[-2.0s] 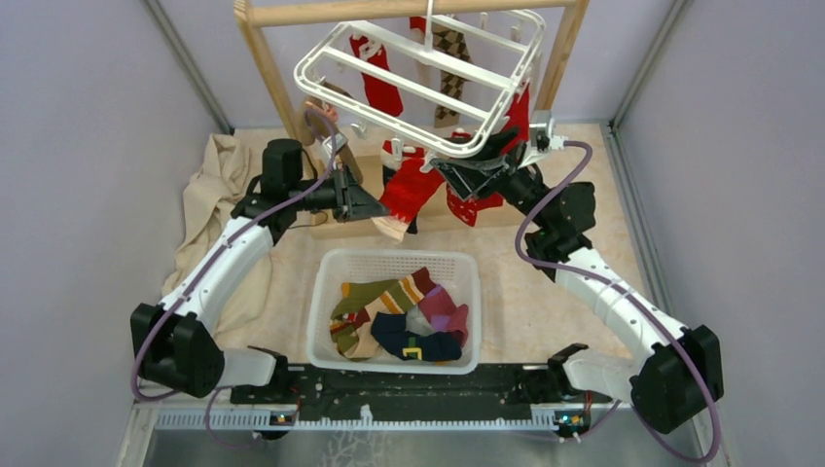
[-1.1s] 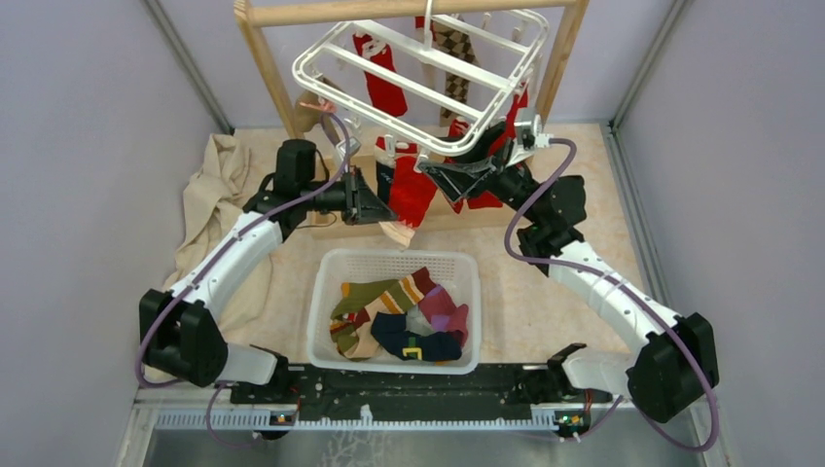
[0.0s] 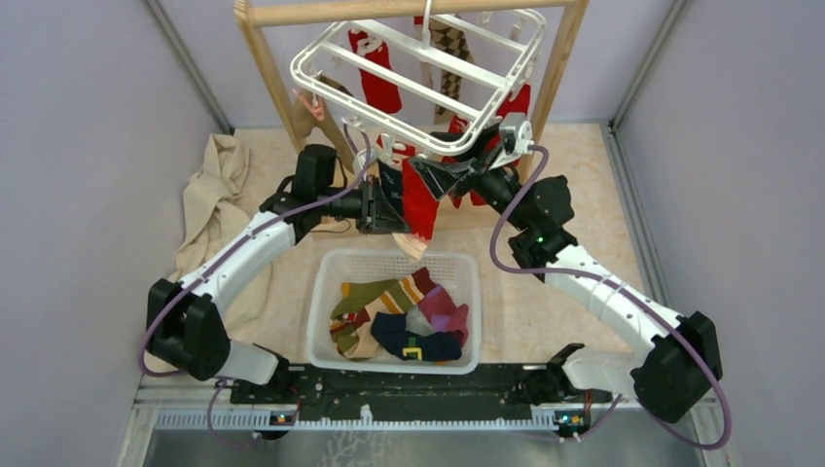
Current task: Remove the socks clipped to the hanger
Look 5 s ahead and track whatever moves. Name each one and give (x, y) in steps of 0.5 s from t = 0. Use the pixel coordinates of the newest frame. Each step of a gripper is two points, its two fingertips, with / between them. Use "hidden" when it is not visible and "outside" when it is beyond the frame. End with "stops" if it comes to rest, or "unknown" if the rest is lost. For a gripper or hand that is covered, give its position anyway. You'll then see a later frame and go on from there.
red sock with beige cuff: (418, 209) (419, 209) (423, 206) (428, 238) (409, 249) (402, 261) (393, 287) (385, 303) (381, 302) stops
red snowflake sock: (458, 164) (459, 161) (460, 168) (469, 183) (473, 196) (497, 175) (525, 182) (533, 187) (535, 172) (537, 161) (545, 166)
white clip hanger: (421, 74) (424, 72) (430, 71) (433, 70) (426, 75) (422, 75) (438, 78) (450, 79) (454, 76) stops
navy Santa sock: (393, 178) (393, 178) (396, 177) (402, 179) (396, 183) (409, 193) (430, 203) (451, 201) (468, 192) (483, 184) (490, 188)
brown sock: (320, 123) (322, 129) (326, 133) (331, 130) (328, 123) (328, 147) (344, 150) (358, 151) (367, 162) (375, 172) (376, 175)
robot's left gripper: (411, 230)/(411, 230) (412, 231)/(412, 231) (414, 232)/(414, 232) (414, 232)/(414, 232) (407, 240)/(407, 240) (398, 250)/(398, 250) (391, 276)/(391, 276) (390, 296)/(390, 296) (384, 301)/(391, 297) (358, 306)/(383, 300) (352, 268)/(378, 264)
robot's right gripper: (410, 156)/(429, 133) (410, 152)/(431, 128) (416, 144)/(426, 133) (418, 141)/(421, 137) (411, 151)/(425, 136) (417, 185)/(439, 162) (432, 216)/(452, 194) (431, 232)/(454, 211) (437, 230)/(465, 215) (448, 237)/(477, 222) (488, 218)/(524, 215)

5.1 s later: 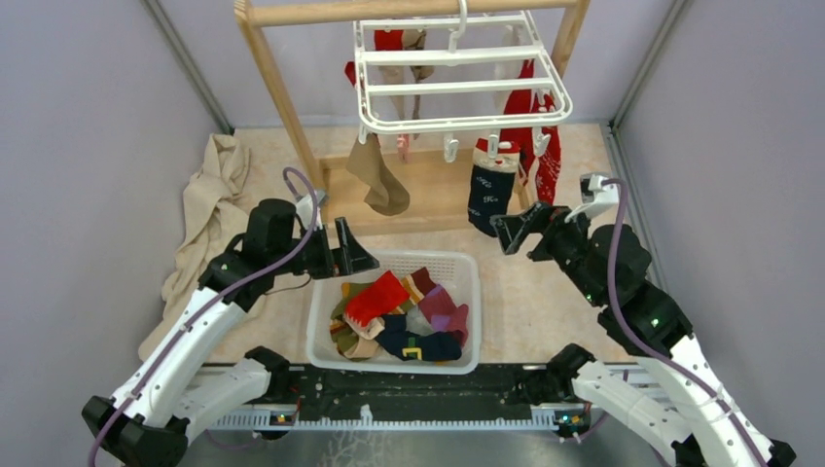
red snowflake sock: (547, 166) (521, 169) (526, 168) (527, 168) (520, 165) (511, 173) (481, 185) (451, 197) (451, 206) (443, 218) (442, 216)
white clip hanger: (459, 74) (456, 72) (454, 72) (454, 72) (459, 70) (455, 71) (446, 71) (438, 72) stops
navy Santa sock: (491, 188) (474, 187) (478, 185) (471, 190) (478, 180) (474, 187) (456, 179) (439, 171) (431, 179) (423, 180) (430, 178)
brown sock: (376, 175) (371, 165) (367, 164) (364, 169) (366, 168) (367, 167) (358, 150) (349, 132) (336, 147) (336, 111) (336, 118)
robot's left gripper: (353, 267)/(378, 264) (354, 269)/(379, 265) (354, 268)/(378, 265) (356, 269)/(379, 266) (372, 254)/(385, 254) (381, 248)/(391, 251) (378, 243)/(390, 247) (375, 244)/(388, 247) (386, 239)/(397, 245) (422, 252)/(433, 261) (421, 247)/(436, 259)
robot's right gripper: (494, 215)/(532, 215) (519, 208)/(559, 219) (516, 186)/(550, 198) (527, 170)/(535, 173) (515, 169)/(515, 169) (482, 188)/(482, 188) (416, 193)/(417, 193) (409, 207)/(410, 207) (433, 216)/(433, 215) (426, 236)/(427, 235) (424, 237)/(425, 237)

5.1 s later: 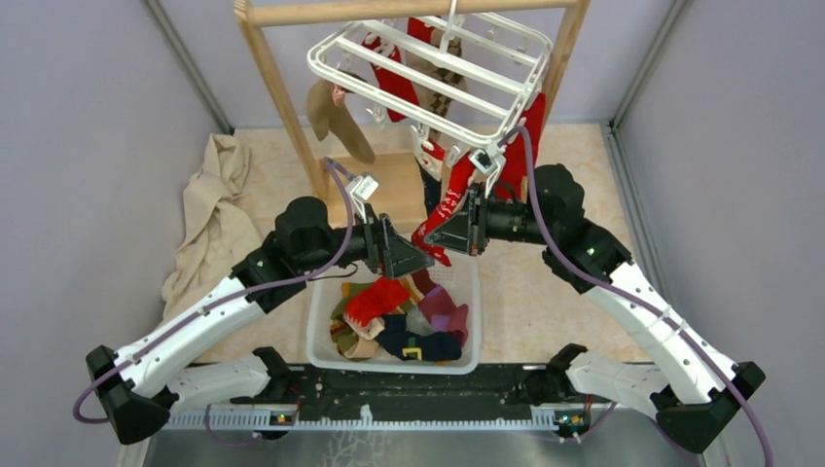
red snowflake sock: (442, 215) (443, 218) (445, 217) (447, 213) (449, 210) (450, 209) (457, 208) (467, 207) (477, 205) (487, 204) (489, 204)
navy Santa sock: (432, 178) (413, 173) (428, 178) (430, 180) (428, 180) (425, 178) (425, 179) (429, 179) (435, 175) (441, 172) (443, 172)
brown sock: (336, 120) (335, 130) (338, 118) (338, 120) (337, 125) (337, 128) (339, 129) (340, 134) (344, 137) stops
robot's left gripper: (416, 248)/(433, 260) (409, 245)/(429, 259) (420, 235)/(436, 250) (436, 245)/(436, 245) (435, 241)/(435, 241) (434, 239)/(434, 239) (445, 235)/(445, 235) (461, 236)/(461, 236) (477, 230)/(477, 230) (484, 225)/(484, 225) (485, 225)/(485, 225)
robot's right gripper: (425, 237)/(425, 237) (426, 239)/(426, 238) (425, 237)/(426, 237) (424, 235)/(428, 231) (441, 241)/(464, 230) (489, 203)/(511, 201) (497, 162)/(523, 165) (501, 155)/(526, 158) (494, 154)/(523, 154) (496, 148)/(525, 148) (499, 146)/(532, 146)

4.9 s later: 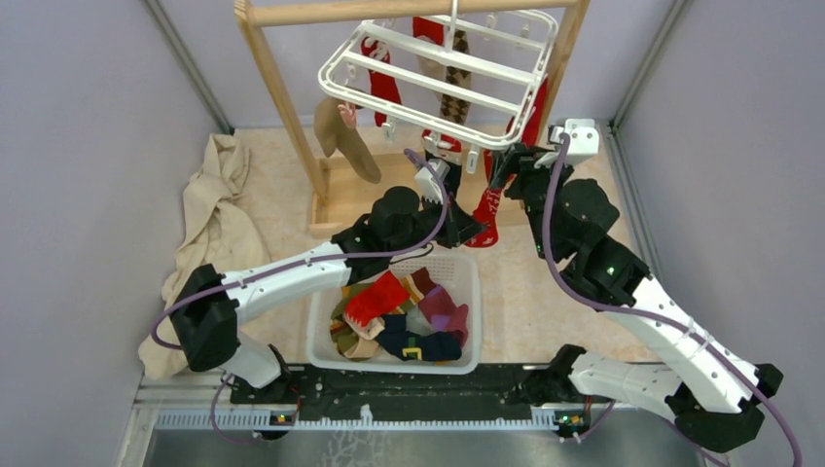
navy Santa sock: (443, 172) (443, 172) (445, 177) (444, 176) (443, 176) (441, 175) (437, 174) (432, 175) (425, 175) (434, 174) (436, 172)
robot's right gripper: (497, 145)/(530, 145) (526, 158)/(559, 160) (519, 159)/(553, 156) (483, 155)/(517, 150) (491, 146)/(527, 146) (487, 140)/(523, 141) (498, 137)/(516, 138) (489, 141)/(499, 140) (474, 144)/(504, 140) (478, 134)/(509, 132) (494, 127)/(503, 127)

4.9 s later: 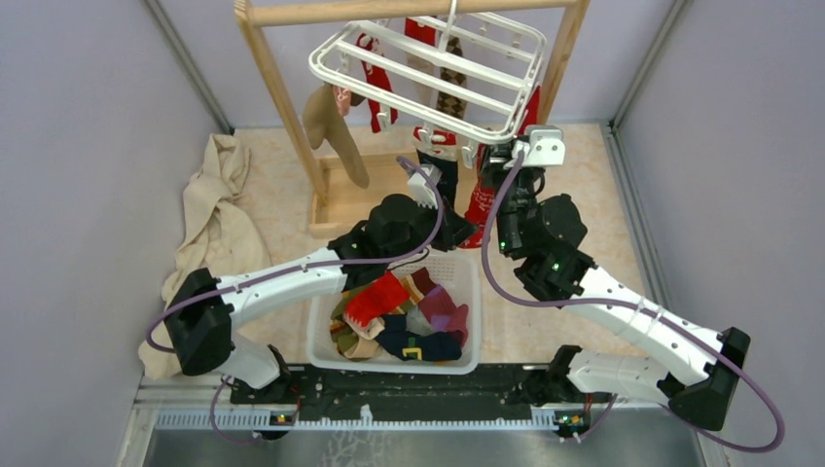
red snowflake sock: (481, 206) (480, 218) (464, 218) (446, 242) (424, 273) (409, 299) (432, 314) stops
white clip hanger: (432, 74) (434, 74) (441, 74) stops
navy Santa sock: (437, 172) (432, 172) (427, 172) (443, 174) (446, 182) (449, 186) (463, 181) (451, 185) stops
brown sock: (334, 132) (341, 120) (333, 140) (355, 153) (357, 155) (356, 160) (352, 154) stops
robot's left gripper: (477, 226)/(477, 226) (475, 228)/(475, 228) (456, 225)/(456, 225) (438, 240)/(438, 240) (408, 266)/(410, 266) (405, 297)/(411, 298) (406, 307)/(418, 308) (412, 303)/(431, 304) (413, 288)/(435, 289) (411, 275)/(441, 275) (389, 261)/(421, 261)
robot's right gripper: (492, 127)/(505, 127) (493, 128)/(501, 128) (466, 146)/(514, 142) (483, 168)/(529, 165) (466, 201)/(508, 195) (457, 229)/(496, 222) (459, 251)/(496, 244) (460, 271)/(494, 264) (462, 284)/(495, 277) (460, 290)/(493, 281) (462, 272)/(499, 265)

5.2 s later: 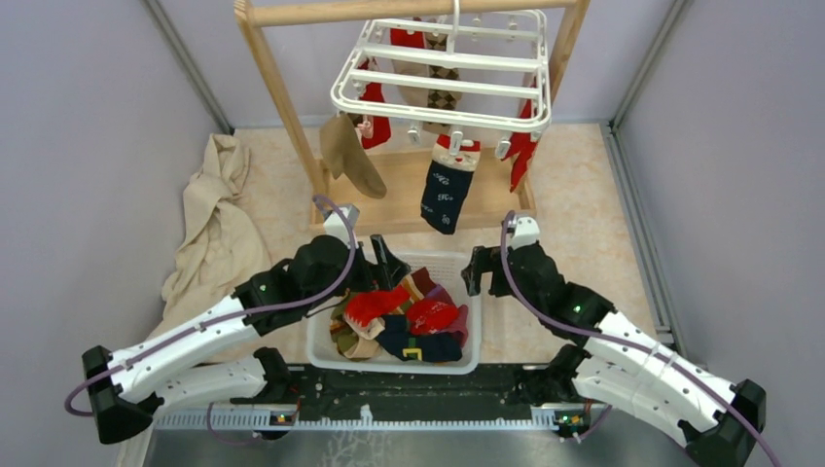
robot's left gripper: (376, 266)/(408, 267) (349, 276)/(380, 280) (343, 267)/(377, 269) (317, 225)/(352, 221) (272, 239)/(306, 230) (273, 225)/(308, 219) stops
robot's right gripper: (464, 271)/(500, 265) (483, 243)/(521, 248) (496, 217)/(532, 227) (538, 210)/(575, 224) (551, 222)/(588, 237) (551, 224)/(588, 237) (546, 230)/(584, 240) (541, 217)/(578, 225) stops

